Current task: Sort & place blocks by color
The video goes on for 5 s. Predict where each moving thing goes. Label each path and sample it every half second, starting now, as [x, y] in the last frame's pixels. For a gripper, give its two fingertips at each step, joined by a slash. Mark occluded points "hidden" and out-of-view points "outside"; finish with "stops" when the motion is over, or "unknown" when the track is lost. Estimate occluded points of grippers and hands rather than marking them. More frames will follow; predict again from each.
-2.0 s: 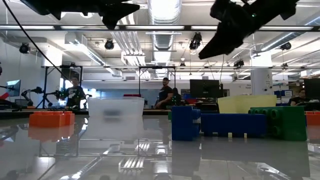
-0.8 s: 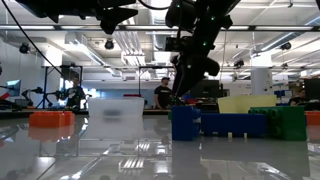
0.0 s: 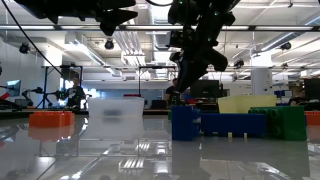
green block: [182, 116] [182, 116] [182, 116] [182, 112] [183, 104] hidden hidden hidden hidden hidden hidden
robot's left gripper: [136, 14]/[135, 4] [136, 13]/[135, 3] [136, 13]/[135, 3] [137, 12]/[135, 2] [137, 12]/[135, 2] [137, 12]/[135, 2] [136, 12]/[135, 2] [136, 12]/[135, 2] [136, 16]/[135, 6] [140, 25]/[139, 15] [140, 24]/[139, 14]
robot's right gripper: [181, 90]/[180, 89] [192, 94]/[181, 90] [192, 105]/[180, 101] [188, 118]/[180, 115] [184, 99]/[182, 97] [209, 81]/[212, 80] [232, 90]/[237, 89] [226, 95]/[235, 94] [215, 83]/[223, 84] [202, 68]/[209, 72] [242, 75]/[253, 81]

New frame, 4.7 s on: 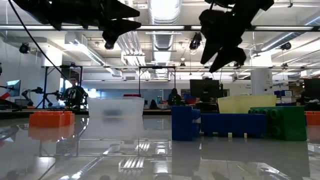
blue block: hidden hidden hidden [274, 107] [224, 72] [175, 32] [165, 21] [164, 21] [163, 20] stops
robot's left gripper: [140, 24]/[139, 15] [140, 23]/[139, 14] [140, 21]/[139, 12] [140, 21]/[139, 11] [141, 16]/[139, 6] [140, 6]/outside [152, 9]/outside [161, 12]/[158, 1] [162, 20]/[160, 10] [165, 15]/[163, 1] [165, 13]/[164, 6]
robot's right gripper: [204, 63]/[211, 70] [266, 84]/[278, 88] [279, 112]/[292, 110] [284, 122]/[289, 119] [225, 79]/[227, 81] [168, 27]/[169, 31] [164, 24]/[165, 28] [164, 28]/[165, 32] [161, 19]/[162, 25] [161, 22]/[163, 27] [161, 22]/[163, 28]

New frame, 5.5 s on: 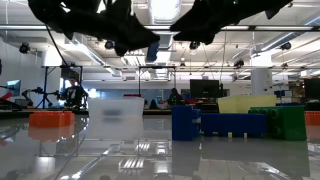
blue block: [154, 47] [138, 67] [123, 87] [130, 111] [125, 112] stops
orange block: [311, 118] [311, 118] [311, 118] [311, 118] [311, 118] [311, 118] [311, 118] [311, 118] [302, 119] [289, 119] [289, 119]
robot's left gripper: [155, 44]/[157, 40] [124, 67]/[127, 67] [127, 86]/[129, 86] [130, 90]/[134, 91] [136, 76]/[141, 75] [156, 48]/[160, 44] [153, 22]/[154, 15] [143, 5]/outside stops
robot's right gripper: [172, 30]/[175, 38] [190, 31]/[192, 37] [190, 39]/[191, 44] [191, 41]/[192, 46] [198, 51]/[201, 57] [220, 73]/[226, 80] [260, 87]/[271, 93] [298, 103]/[311, 103] [306, 117]/[318, 114] [276, 109]/[287, 108] [280, 107]/[283, 105]

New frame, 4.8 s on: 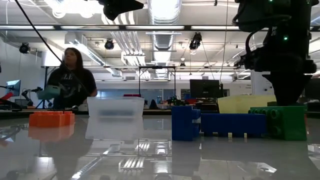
green block: [286, 108] [238, 74] [190, 39] [171, 24] [167, 14] [167, 17] [163, 29] [161, 36] [152, 68] [144, 100] [145, 107]
robot's left gripper: [142, 6]/outside [142, 5]/outside [164, 14]/[164, 3] [166, 11]/outside [168, 13]/outside [171, 15]/[172, 9] [167, 29]/[169, 24] [164, 36]/[166, 31] [141, 73]/[145, 71] [140, 104]/[145, 103] [146, 106]/[153, 104]
robot's right gripper: [284, 108]/[290, 106] [276, 100]/[279, 100] [195, 36]/[194, 41] [173, 21]/[174, 26] [169, 7]/[170, 15] [169, 10]/[170, 17] [170, 21]/[171, 27] [169, 23]/[172, 30] [174, 32]/[176, 38] [175, 32]/[178, 37] [177, 35]/[179, 39]

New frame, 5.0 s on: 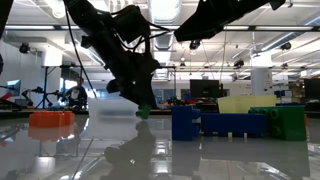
orange block: [289, 119] [289, 119] [289, 119] [289, 119] [289, 119] [283, 114] [226, 60] [184, 15] [179, 8] stops
robot's left gripper: [146, 106]/[153, 104] [147, 102]/[157, 99] [151, 63]/[158, 56] [152, 43]/[157, 35] [152, 45]/[157, 36] [153, 41]/[159, 32] [158, 32]/[162, 21] [165, 17]/[168, 3] [178, 4]/outside [170, 8]/outside [174, 7]/outside
robot's right gripper: [177, 35]/[179, 39] [177, 35]/[179, 40] [201, 50]/[204, 58] [263, 86]/[266, 89] [287, 113]/[283, 110] [291, 125]/[288, 122] [218, 68]/[218, 70] [178, 12]/[178, 17] [176, 6]/[176, 12] [176, 6]/[176, 12] [175, 11]/[175, 17]

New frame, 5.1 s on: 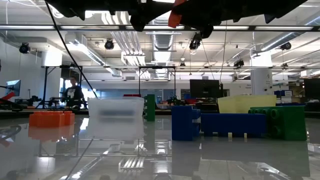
orange block: [178, 10] [178, 11] [179, 12] [179, 16] [179, 23] [179, 24] [178, 26] [178, 29] [175, 37] hidden hidden
robot's left gripper: [174, 7]/outside [172, 17]/[177, 4] [176, 18]/[180, 5] [174, 21]/[178, 7] [173, 17]/[175, 0] [180, 27]/[185, 14] [181, 29]/[186, 16] [182, 26]/[184, 19] [180, 35]/[183, 27] [155, 34]/[159, 23] outside
robot's right gripper: [175, 12]/[174, 18] [174, 14]/[174, 19] [175, 17]/[174, 22] [175, 20]/[174, 25] [176, 30]/[176, 34] [176, 25]/[175, 31] [176, 27]/[175, 32] [176, 25]/[175, 34] [185, 34]/[183, 44] [200, 12]/[197, 23] [198, 17]/[194, 28]

